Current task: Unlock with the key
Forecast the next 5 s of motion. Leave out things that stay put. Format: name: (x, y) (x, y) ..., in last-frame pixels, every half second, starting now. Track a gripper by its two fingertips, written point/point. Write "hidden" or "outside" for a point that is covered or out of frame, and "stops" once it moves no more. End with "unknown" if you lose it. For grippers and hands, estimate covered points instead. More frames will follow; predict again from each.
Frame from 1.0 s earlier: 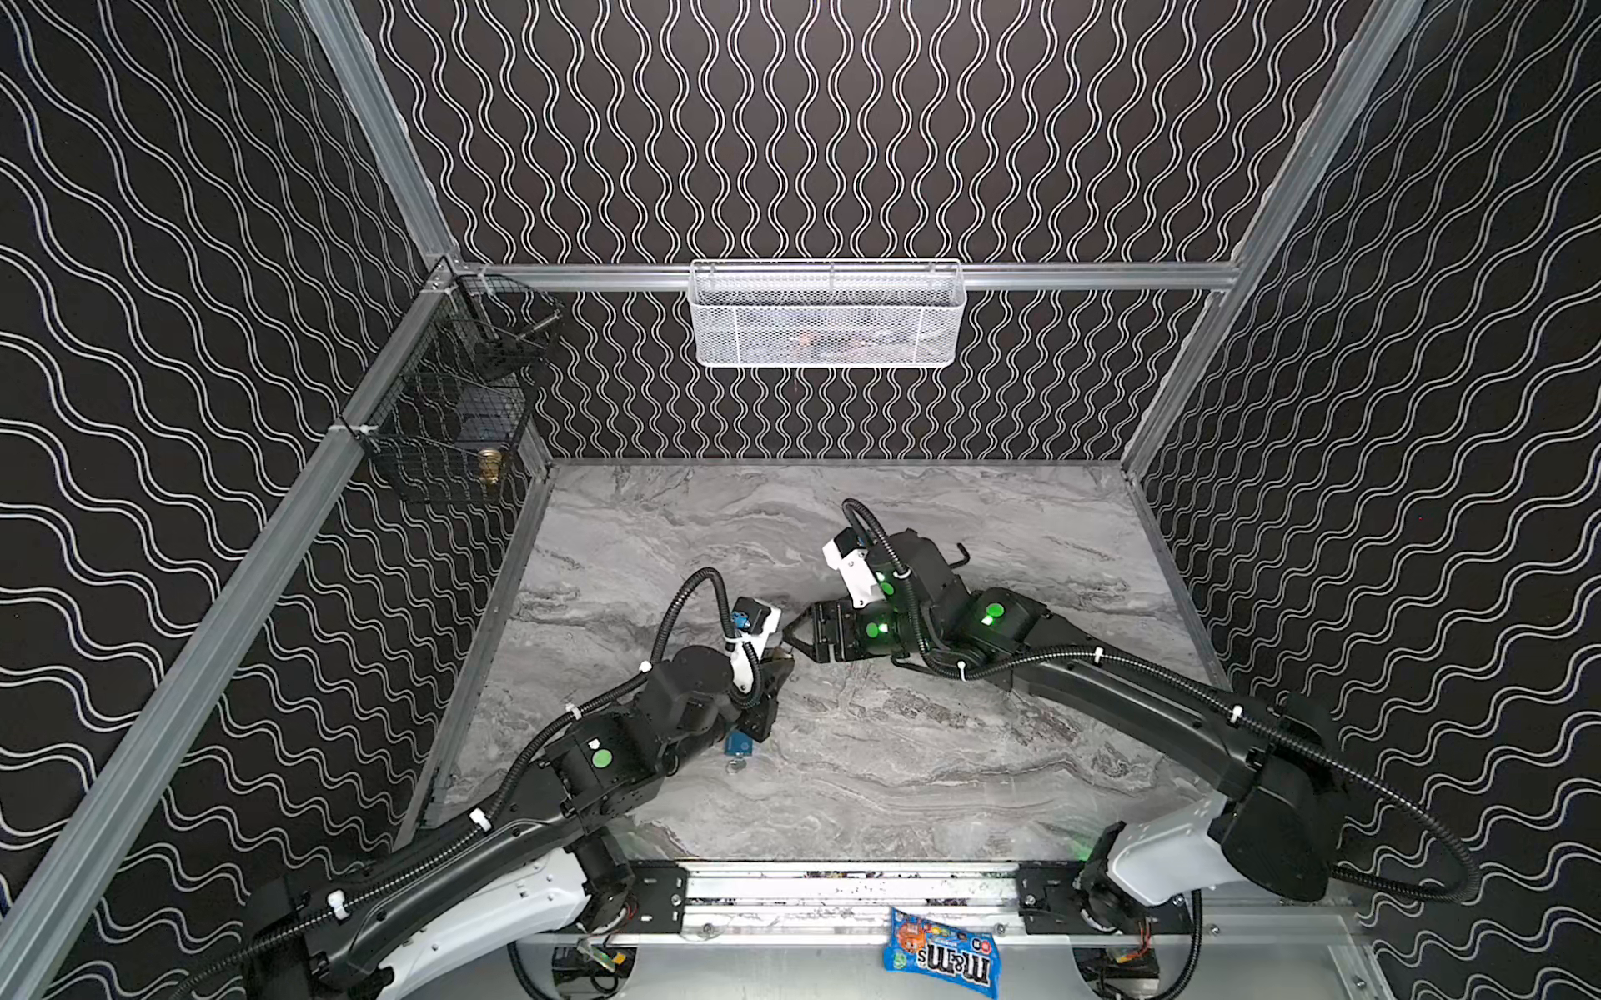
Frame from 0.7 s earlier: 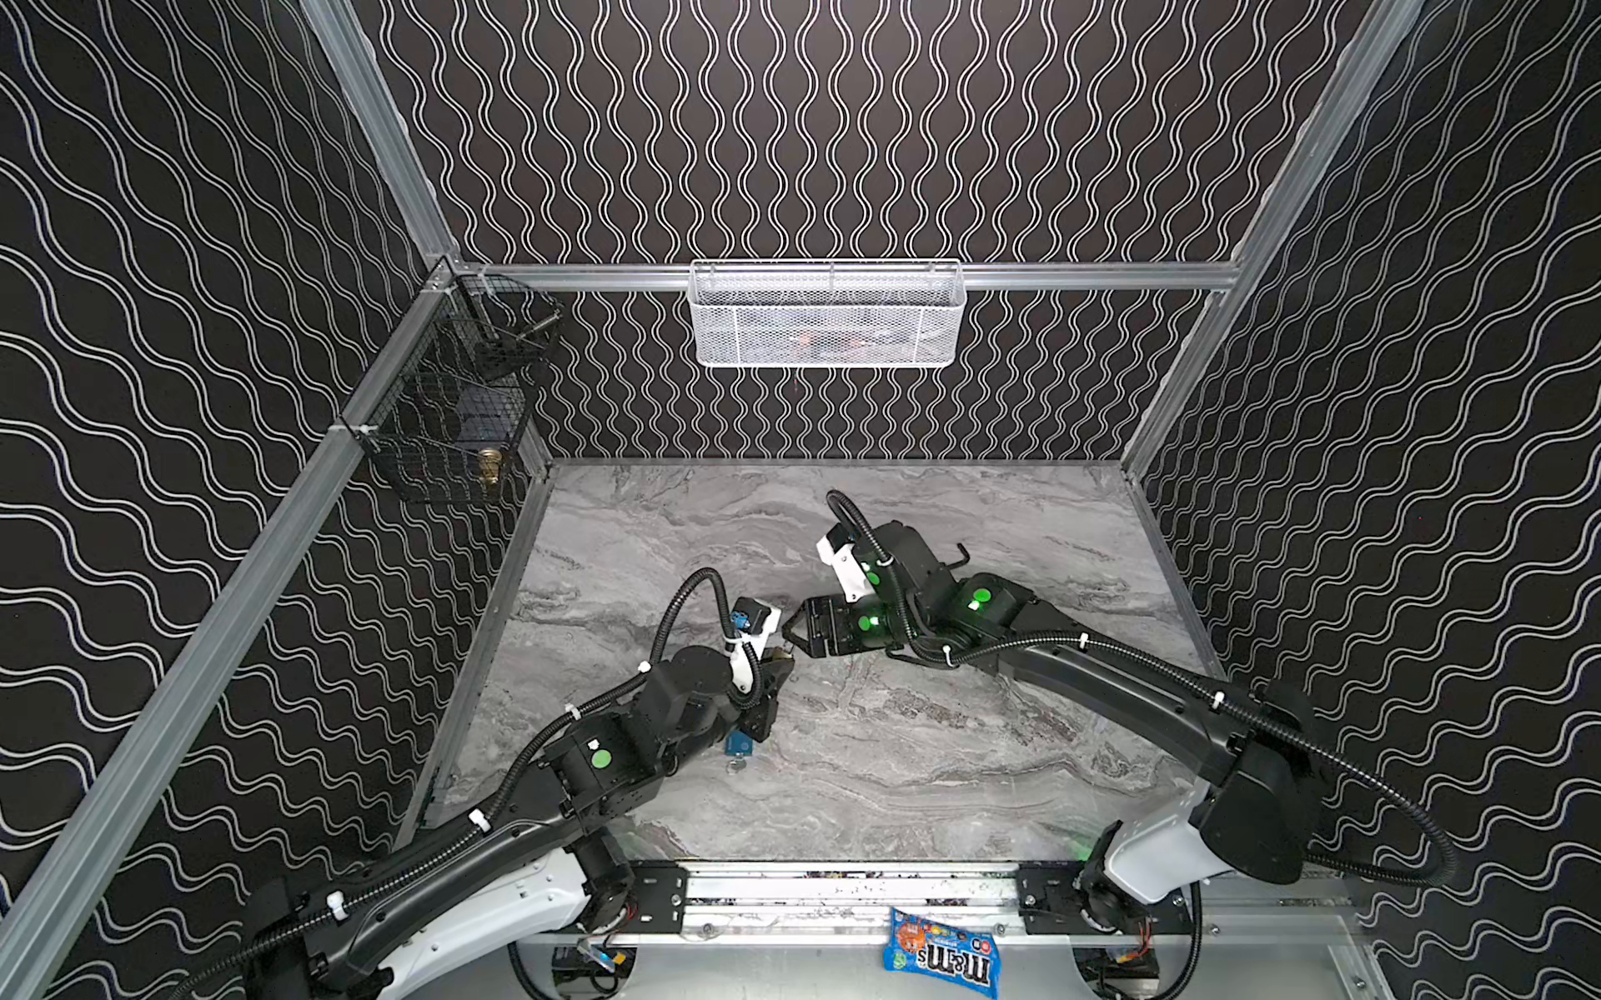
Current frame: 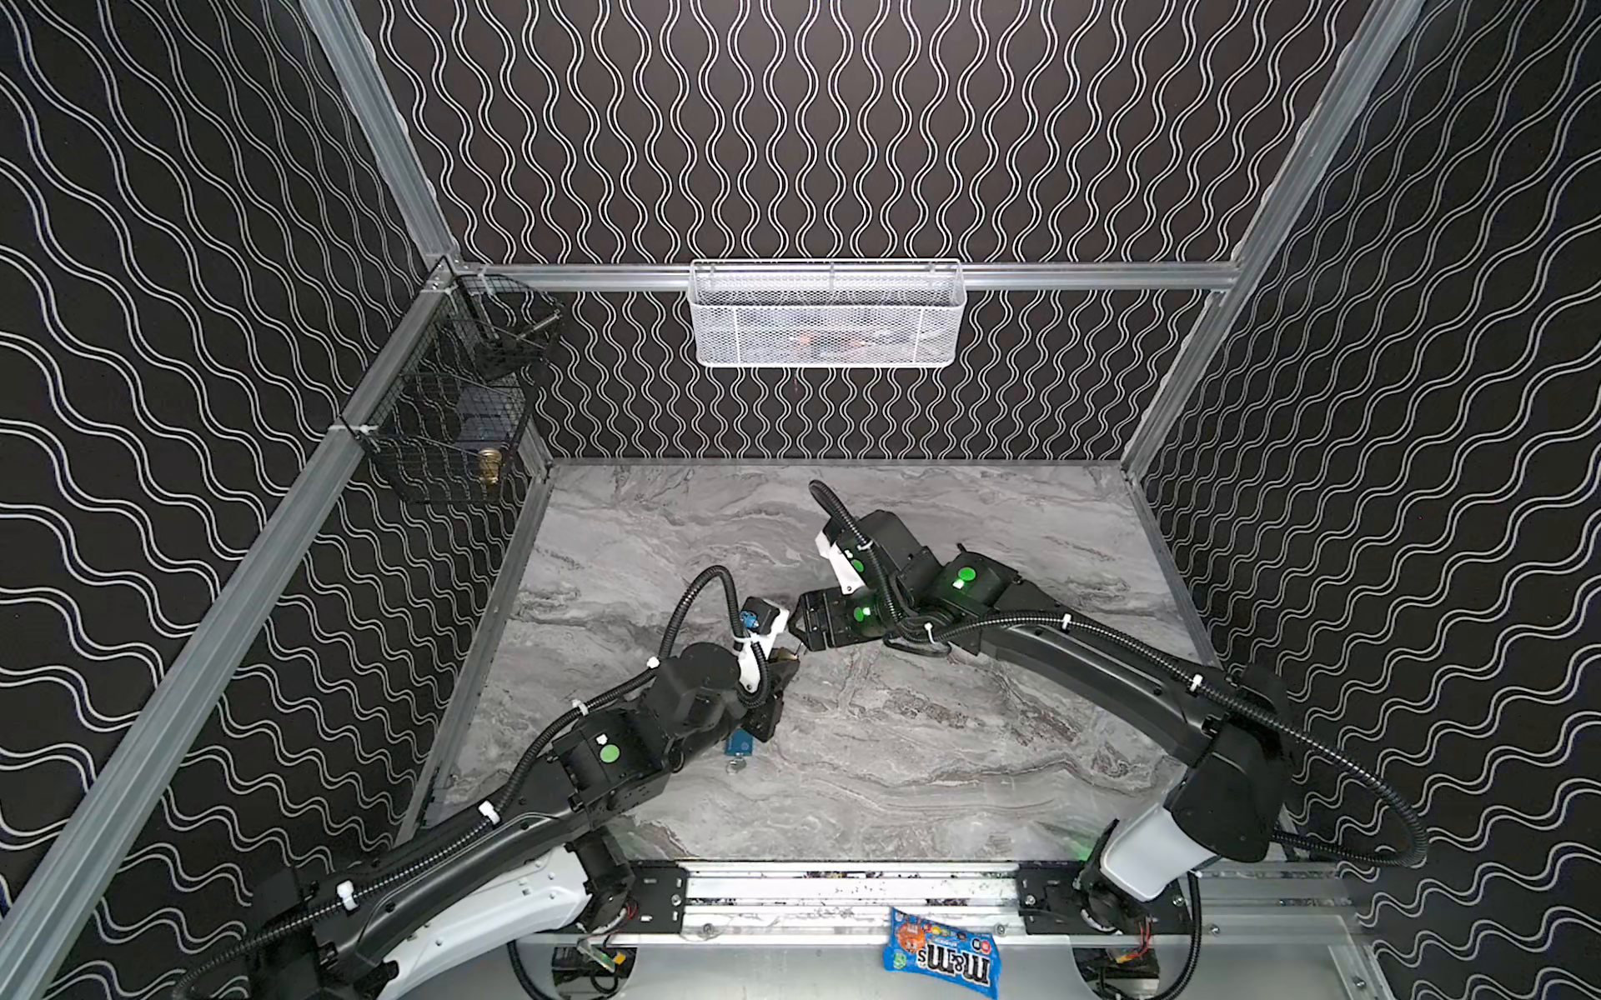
small brass padlock: (785, 652) (789, 652) (793, 652) hidden hidden hidden hidden hidden hidden hidden (743, 675)
left gripper: (780, 650)/(798, 662) (784, 649)/(799, 662) (782, 655)/(796, 670) (761, 700)/(765, 719) (751, 698)/(764, 712) (755, 685)/(766, 697) (765, 671)/(772, 688) (793, 646)/(789, 679) (791, 641)/(789, 676) (753, 625)/(758, 659) (661, 571)/(683, 597)
right gripper: (788, 623)/(793, 632) (802, 626)/(807, 637) (817, 638)/(819, 650) (842, 664)/(844, 671) (850, 687)/(852, 695) (848, 687)/(850, 695) (848, 687)/(850, 694) (845, 684)/(848, 691) (845, 679)/(847, 687) (880, 654)/(880, 667) (991, 585)/(981, 611)

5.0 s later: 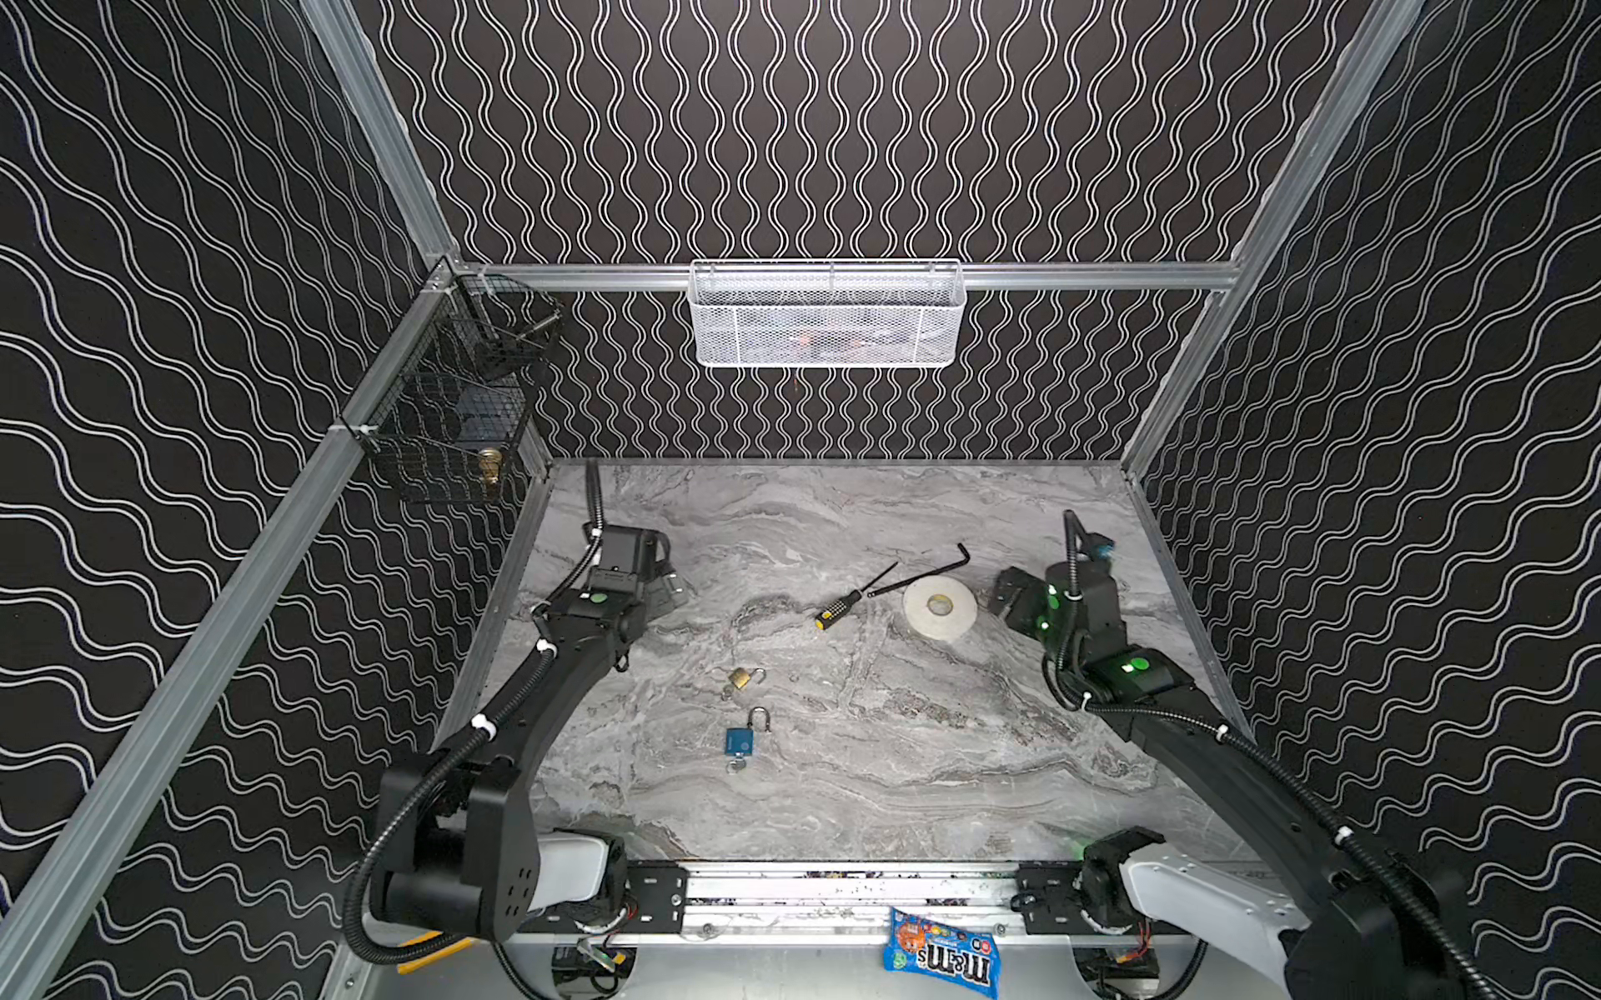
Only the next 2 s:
left gripper: (655, 567)/(678, 592) (628, 615)/(655, 627) (634, 607)/(667, 610) stops
right gripper: (998, 580)/(988, 607) (1068, 610)/(1051, 637) (1050, 601)/(1035, 634) stops

